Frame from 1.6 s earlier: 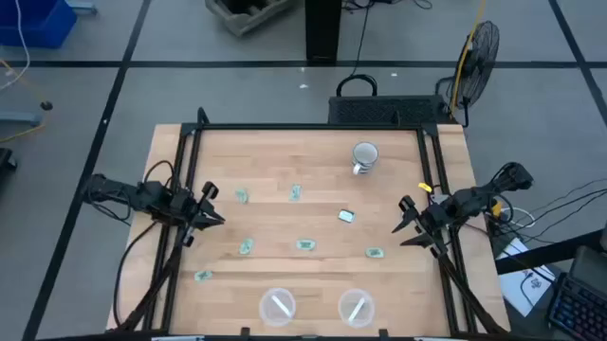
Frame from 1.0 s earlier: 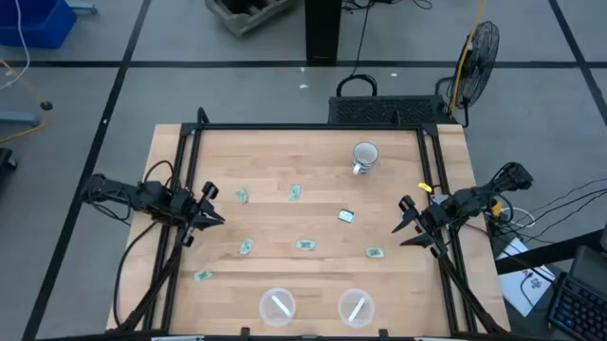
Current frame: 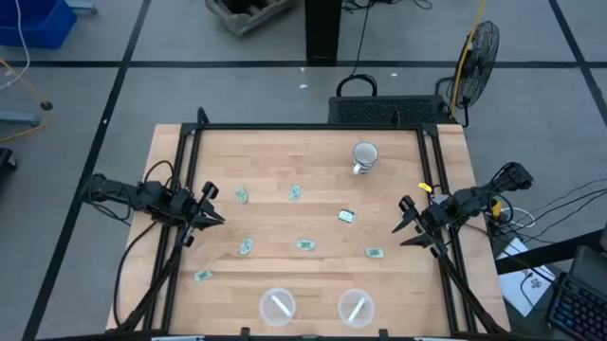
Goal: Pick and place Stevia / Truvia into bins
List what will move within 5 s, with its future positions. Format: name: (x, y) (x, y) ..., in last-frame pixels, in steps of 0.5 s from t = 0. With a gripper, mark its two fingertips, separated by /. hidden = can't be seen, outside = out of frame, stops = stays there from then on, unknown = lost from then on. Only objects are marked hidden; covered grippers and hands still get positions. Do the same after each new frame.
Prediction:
robot's left gripper: (224, 221)/(224, 223) (224, 221)/(223, 223) (225, 221)/(224, 223) (224, 221)/(224, 223) (224, 221)/(224, 223) (224, 221)/(224, 223) (225, 221)/(224, 224) (225, 222)/(224, 224) (225, 221)/(224, 223) (226, 220)/(225, 222) (235, 189)/(235, 191)
robot's right gripper: (399, 245)/(392, 235) (399, 245)/(392, 235) (399, 245)/(392, 234) (399, 245)/(392, 235) (399, 245)/(392, 235) (399, 245)/(392, 235) (399, 245)/(392, 234) (399, 245)/(392, 235) (402, 243)/(394, 233) (402, 243)/(394, 232) (398, 230)/(393, 218)

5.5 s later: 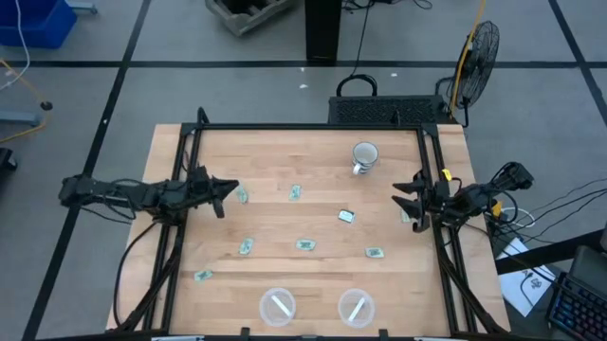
green sweetener packet: (242, 195) (242, 195) (242, 195) (242, 195) hidden hidden hidden hidden (267, 229) (268, 270) (275, 302)
robot's left gripper: (238, 182)/(239, 183) (236, 170)/(241, 176) (238, 176)/(243, 182) (235, 182)/(241, 188) (237, 184)/(243, 189) (241, 184)/(246, 189) (239, 188)/(245, 193) (246, 191)/(247, 192) (265, 229)/(265, 230) (271, 271)/(271, 272) (278, 302)/(278, 302)
robot's right gripper: (391, 199)/(392, 188) (384, 187)/(387, 176) (373, 209)/(377, 200) (371, 217)/(375, 209) (371, 218)/(375, 210) (370, 218)/(375, 210) (370, 218)/(374, 210) (370, 218)/(374, 210) (370, 218)/(374, 210) (361, 217)/(363, 208) (355, 215)/(357, 205)

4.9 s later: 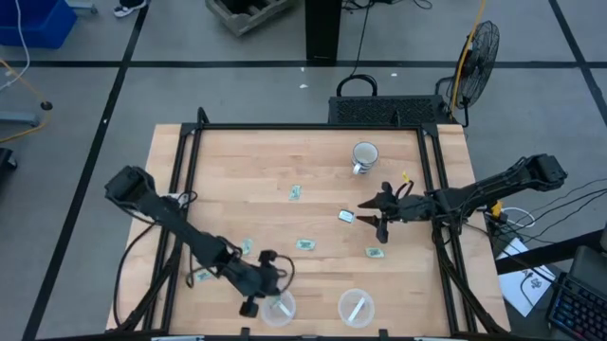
robot's left gripper: (279, 295)/(279, 296) (278, 297)/(278, 298) (278, 292)/(276, 299) (283, 286)/(281, 293) (289, 256)/(288, 263) (294, 228)/(294, 234) (296, 214)/(297, 220) (296, 209)/(297, 216) (295, 210)/(295, 216) stops
robot's right gripper: (356, 216)/(358, 206) (353, 214)/(354, 203) (353, 213)/(354, 202) (353, 220)/(353, 209) (351, 229)/(351, 216) (385, 206)/(392, 198) (400, 207)/(409, 203) (400, 206)/(408, 204) (396, 206)/(397, 206) (385, 207)/(386, 206) (396, 219)/(399, 216)

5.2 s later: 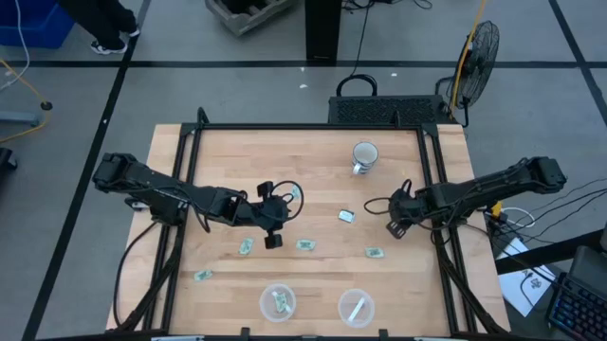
green sweetener packet: hidden hidden hidden hidden (356, 241) (357, 266) hidden hidden hidden (348, 304) (348, 304)
robot's left gripper: (291, 211)/(292, 217) (291, 211)/(292, 217) (292, 210)/(293, 217) (292, 210)/(293, 217) (291, 212)/(292, 218) (291, 212)/(292, 218) (291, 212)/(292, 218) (290, 212)/(291, 218) (290, 212)/(291, 218) (285, 202)/(286, 208) (256, 186)/(258, 192)
robot's right gripper: (397, 220)/(400, 217) (403, 214)/(406, 212) (404, 215)/(408, 213) (383, 211)/(383, 210) (359, 252)/(359, 251) (349, 274)/(349, 274) (352, 308)/(352, 308) (356, 304)/(356, 304) (355, 303)/(355, 297) (358, 291)/(357, 285) (347, 235)/(347, 231)

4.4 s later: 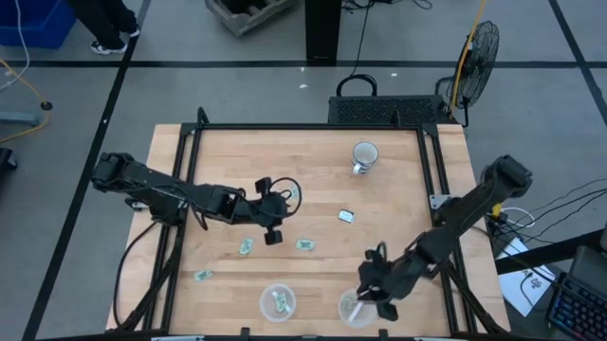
robot's left gripper: (290, 206)/(291, 212) (256, 188)/(258, 193) (260, 188)/(263, 194) (272, 189)/(273, 194) (284, 186)/(286, 191) (293, 192)/(294, 197) (294, 196)/(295, 201) stops
robot's right gripper: (359, 300)/(358, 294) (348, 242)/(348, 237) (350, 206)/(352, 203) (345, 207)/(346, 204) (346, 213)/(348, 205) (342, 213)/(344, 205) stops

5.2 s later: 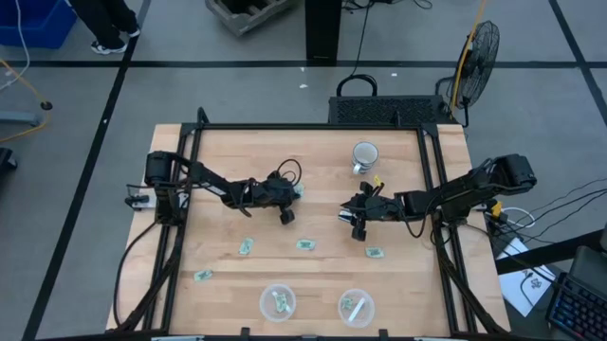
green sweetener packet: (299, 190) (294, 212) (287, 251) (281, 290) (276, 306) (273, 305) stops
robot's left gripper: (296, 198)/(296, 198) (291, 217)/(291, 217) (260, 284)/(260, 285) (269, 302)/(269, 302) (272, 301)/(272, 304) (278, 298)/(276, 304) (233, 264)/(234, 269) (208, 269)/(210, 274) (202, 267)/(206, 279) (205, 269)/(207, 276) (225, 275)/(225, 276)

